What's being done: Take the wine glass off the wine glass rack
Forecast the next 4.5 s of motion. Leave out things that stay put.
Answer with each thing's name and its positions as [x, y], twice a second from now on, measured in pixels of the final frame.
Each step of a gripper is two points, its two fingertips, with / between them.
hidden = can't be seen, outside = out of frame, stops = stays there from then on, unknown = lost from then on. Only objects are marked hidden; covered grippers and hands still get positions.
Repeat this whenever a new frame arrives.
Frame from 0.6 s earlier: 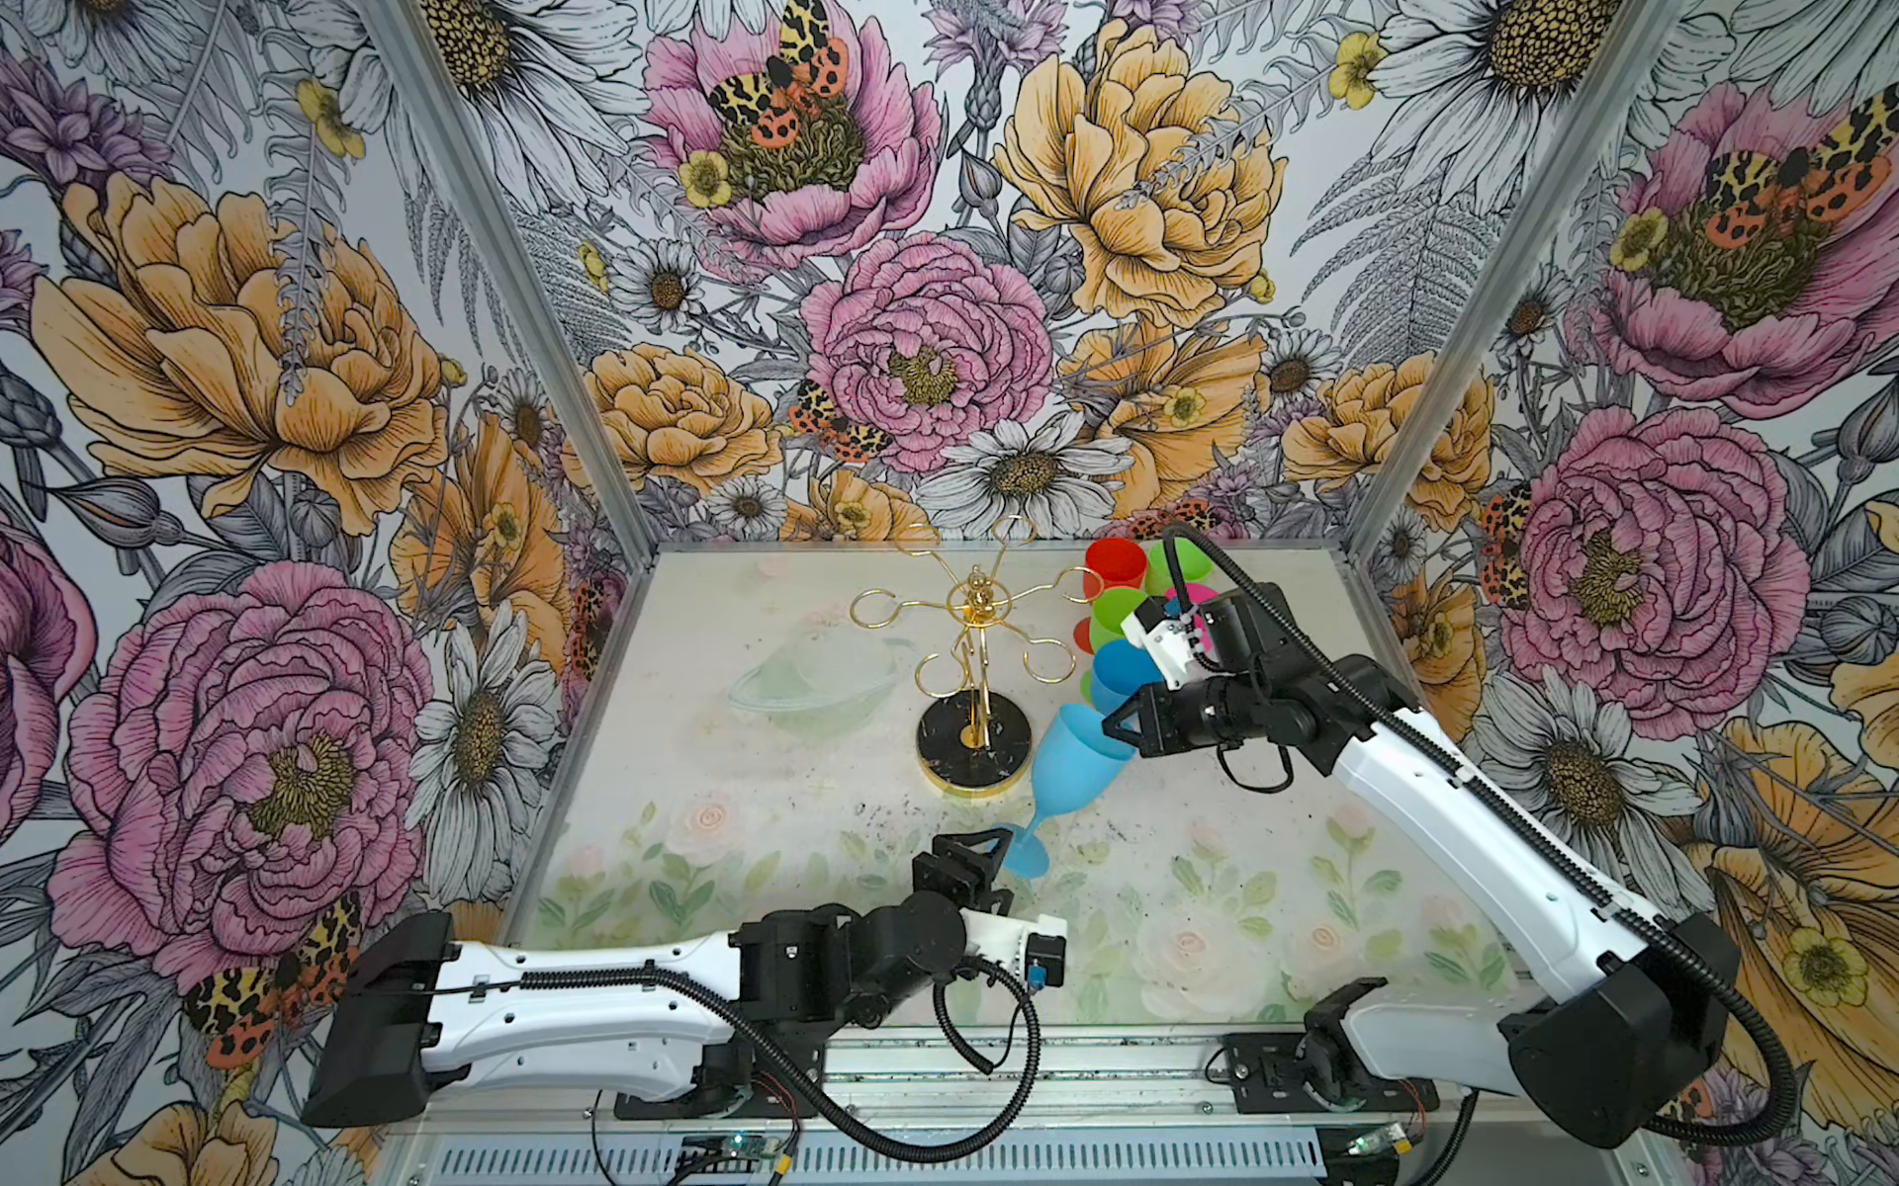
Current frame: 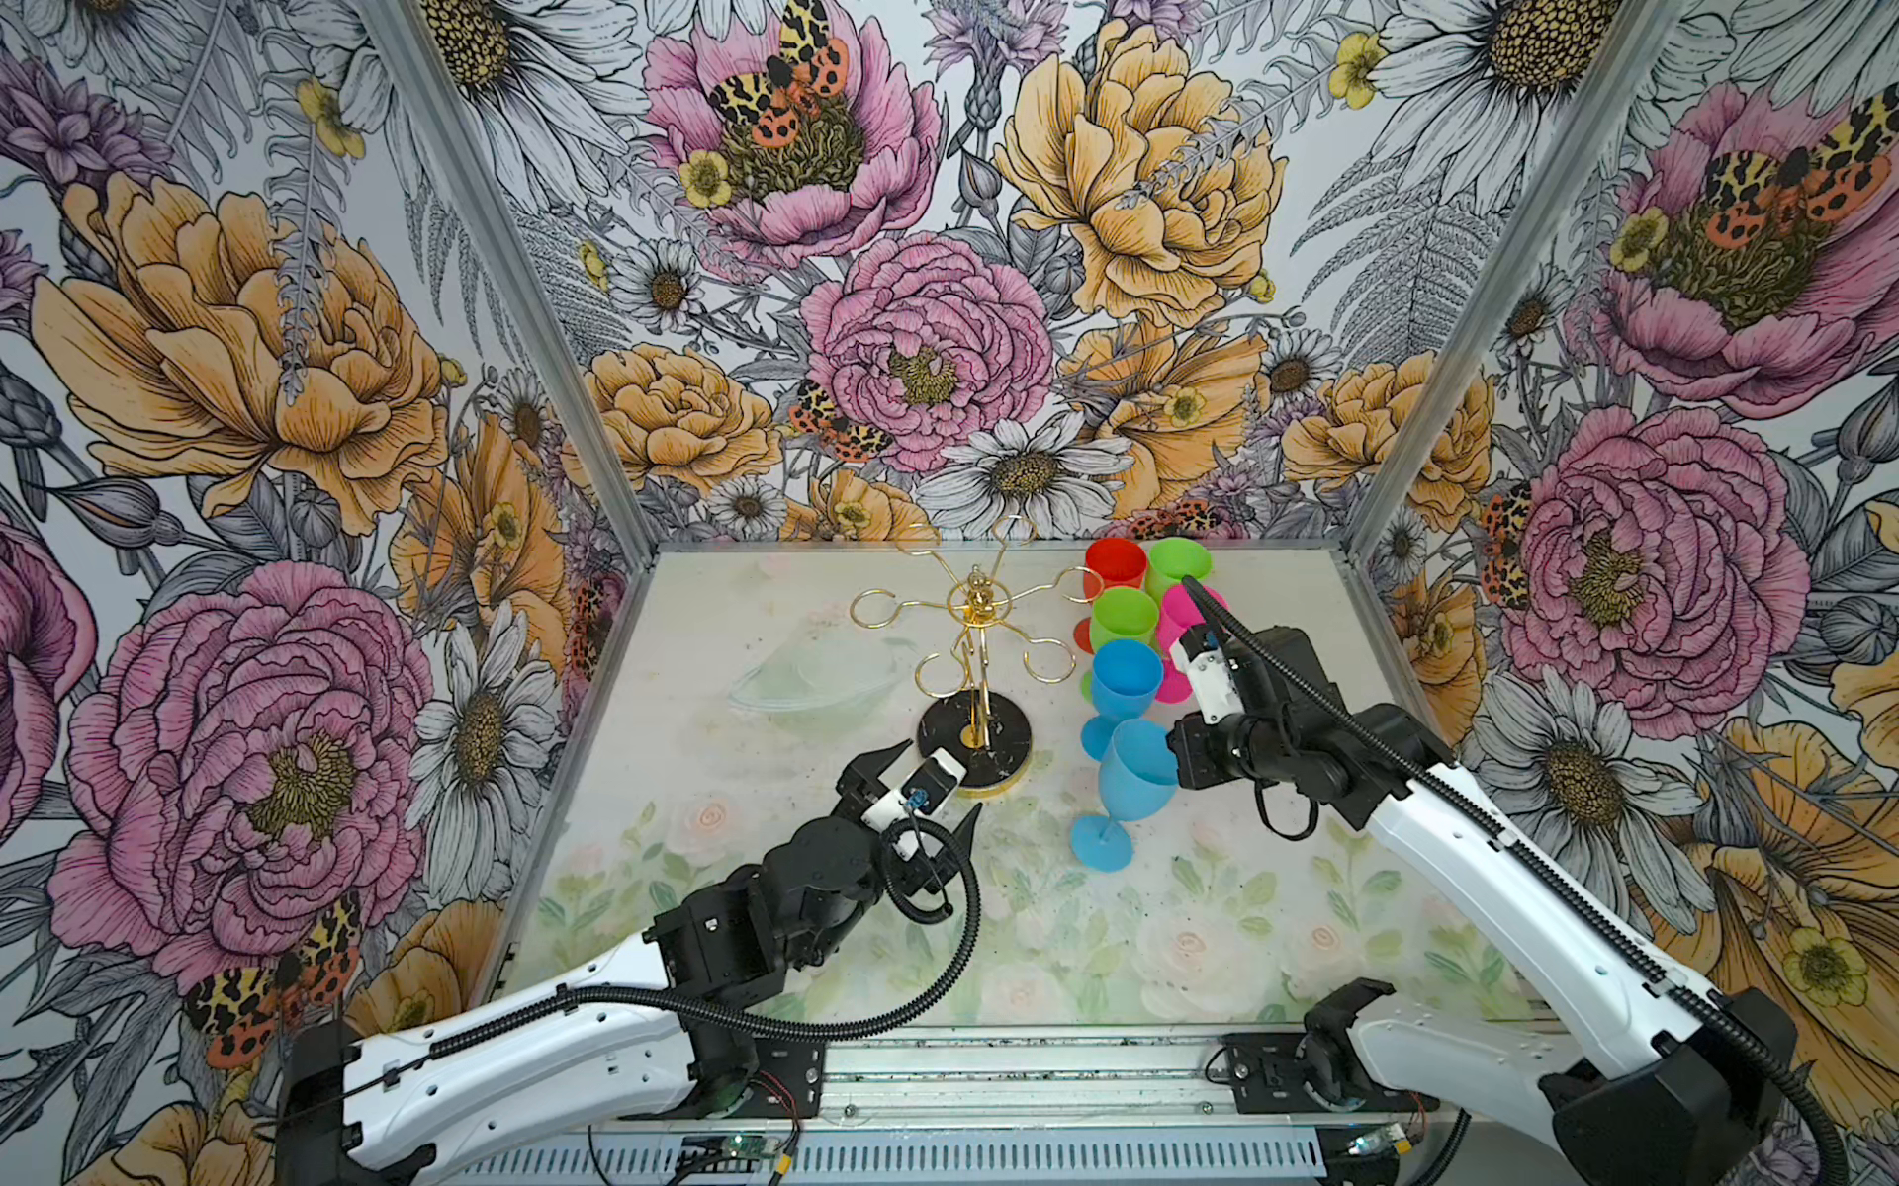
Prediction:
light blue wine glass: [1130, 786] [1157, 755] [1183, 724] [1195, 700] stops
robot's left gripper: [911, 744]/[976, 804] [850, 735]/[927, 772] [814, 732]/[896, 757] [805, 729]/[888, 752] [799, 730]/[882, 751] [782, 726]/[866, 741] [735, 689]/[820, 690] [714, 706]/[791, 698] [723, 696]/[798, 692] [717, 687]/[791, 682]
robot's right gripper: [1172, 741]/[1174, 740] [1239, 724]/[1240, 724] [1244, 691]/[1246, 691] [1241, 669]/[1243, 669] [1232, 663]/[1238, 663] [1215, 658]/[1261, 661] [1279, 619]/[1357, 635] [1279, 674]/[1356, 695] [1278, 685]/[1354, 709] [1259, 683]/[1336, 700]

